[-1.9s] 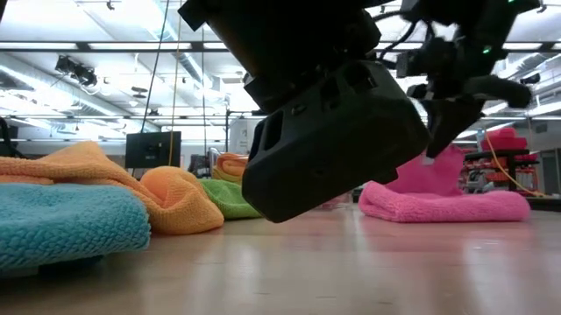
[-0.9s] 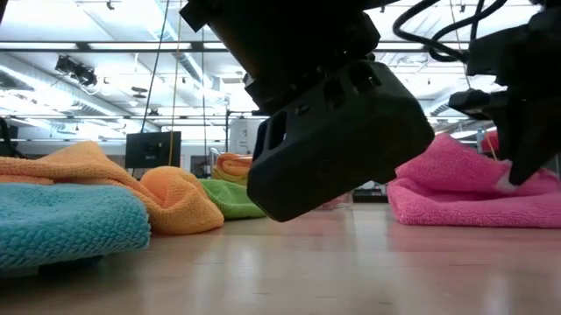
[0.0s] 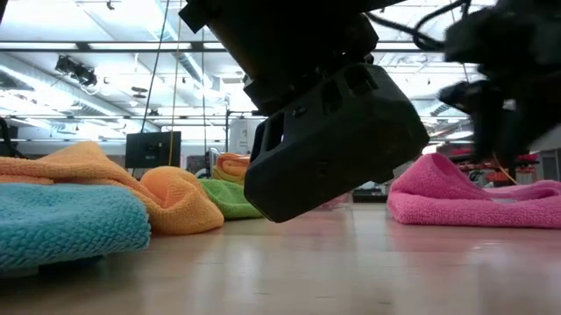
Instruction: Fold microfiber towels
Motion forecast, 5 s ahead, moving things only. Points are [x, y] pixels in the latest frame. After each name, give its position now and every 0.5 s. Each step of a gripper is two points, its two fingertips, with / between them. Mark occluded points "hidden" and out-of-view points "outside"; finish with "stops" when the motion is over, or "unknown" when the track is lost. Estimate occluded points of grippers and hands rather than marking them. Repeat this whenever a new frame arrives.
pink microfiber towel: [478, 198] [478, 199] [479, 205] [479, 204] [479, 203] [479, 203] [479, 203] [480, 204] [482, 196] [433, 133] [363, 75]
robot's left gripper: [383, 166]/[387, 176] [383, 166]/[387, 175] [383, 166]/[387, 175] [383, 166]/[387, 175] [382, 166]/[386, 175] [381, 167]/[385, 175] [371, 171]/[374, 179] [366, 169]/[368, 178] [348, 138]/[348, 143] [317, 123]/[316, 129] [318, 124]/[316, 131]
robot's right gripper: [501, 167]/[478, 166] [429, 173]/[417, 169] [435, 209]/[420, 204] [434, 171]/[419, 171] [515, 175]/[469, 167] [510, 215]/[461, 185] [505, 228]/[462, 195] [498, 228]/[480, 215] [494, 201]/[492, 200] [433, 121]/[432, 120] [361, 55]/[360, 54]

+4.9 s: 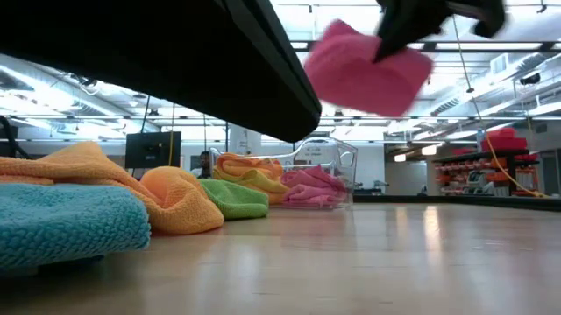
pink microfiber towel: [366, 72] [341, 99] [321, 126] [314, 152] [308, 170] [311, 169] [318, 167] [321, 166] [321, 166] [326, 176] [328, 180]
clear plastic bin: [284, 179] [284, 179] [284, 179] [285, 179] [285, 179] [289, 178] [295, 178] stops
robot's left gripper: [318, 123]/[316, 131] [297, 138]/[294, 144] [316, 146]/[315, 152] [266, 161]/[266, 162] [249, 159]/[249, 160] [247, 157]/[246, 160] [245, 155]/[243, 161] [241, 155]/[240, 160] [243, 157]/[242, 159] [238, 155]/[237, 160] [236, 154]/[234, 160]
robot's right gripper: [371, 62]/[370, 62] [336, 75]/[335, 75] [313, 127]/[312, 127] [309, 154]/[308, 153] [325, 175]/[321, 173] [331, 171]/[320, 167] [345, 164]/[328, 159] [337, 129]/[327, 125] [319, 139]/[318, 140] [333, 186]/[333, 187] [329, 156]/[329, 157]

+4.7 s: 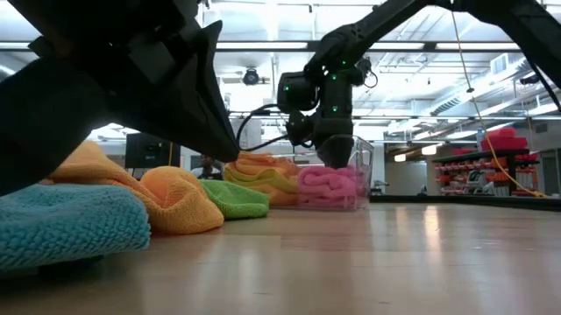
robot's left gripper: [236, 156]/[235, 158] [234, 155]/[233, 159] [235, 154]/[233, 160] [233, 156]/[233, 158] [235, 156]/[234, 158] [236, 154]/[234, 160] [239, 155]/[238, 160] [240, 156]/[240, 157] [303, 65]/[302, 67] [320, 5]/[320, 6] outside
robot's right gripper: [333, 194]/[333, 194] [328, 140]/[328, 141] [332, 179]/[331, 180] [330, 150]/[330, 152] [350, 190]/[350, 190] [343, 162]/[344, 162] [338, 174]/[337, 175] [336, 106]/[335, 108] [413, 101]/[410, 104] [446, 56]/[440, 59] outside

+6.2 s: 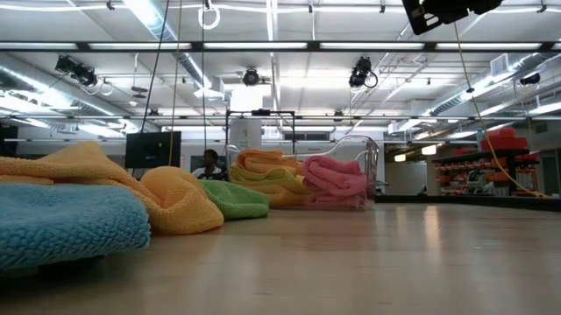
orange microfiber towel: [110, 186] [110, 186] [110, 186] [110, 186] [110, 186] [110, 186] [110, 186] [109, 187] [109, 187] [119, 186] [160, 137]
robot's left gripper: outside outside outside [164, 6]/[164, 5] [146, 6]/[145, 5] [150, 21]/[147, 17] [151, 25]/[150, 23] stops
robot's right gripper: [432, 3]/[425, 7] [417, 26]/[411, 29] [368, 44]/[362, 47] [314, 65]/[306, 69] [234, 101]/[224, 107] [204, 163]/[198, 155] [197, 159]/[193, 152] [195, 203]/[192, 191] [211, 225]/[207, 217] [248, 214]/[247, 214] [302, 54]/[302, 54]

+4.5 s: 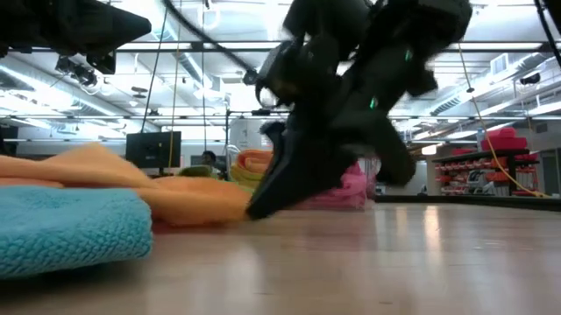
orange microfiber towel: [119, 186] [160, 137] [390, 114] [380, 121] [372, 129] [371, 137] [369, 144] [368, 143] [369, 145] [373, 151] [377, 152]
robot's left gripper: [151, 26]/[150, 23] [153, 27]/[152, 25] [161, 33]/[161, 31] [162, 33]/[161, 31] [165, 40]/[164, 37] [215, 50]/[214, 48] [255, 63]/[255, 60] [263, 89]/[266, 83] [299, 84]/[303, 79] [297, 94]/[302, 91] [298, 95]/[302, 92]
robot's right gripper: [248, 214]/[247, 214] [302, 54]/[302, 54] outside outside outside outside outside outside outside [385, 34]/[384, 35] [380, 26]/[380, 27]

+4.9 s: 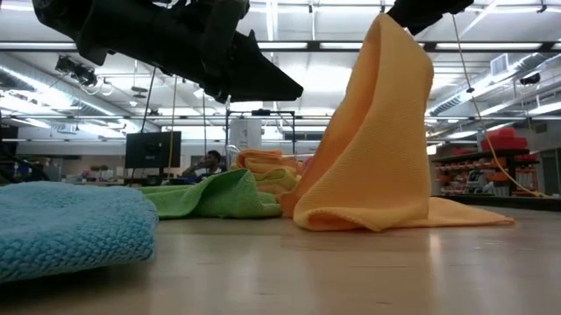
robot's right gripper: [380, 26]/[380, 27] [380, 26]/[380, 27] [381, 27]/[380, 27] [381, 27]/[380, 27] [381, 27]/[380, 27] [381, 27]/[380, 27] [381, 27]/[380, 27] [381, 27]/[380, 27] [384, 21]/[383, 22] [387, 16]/[386, 17] [388, 16]/[387, 17]

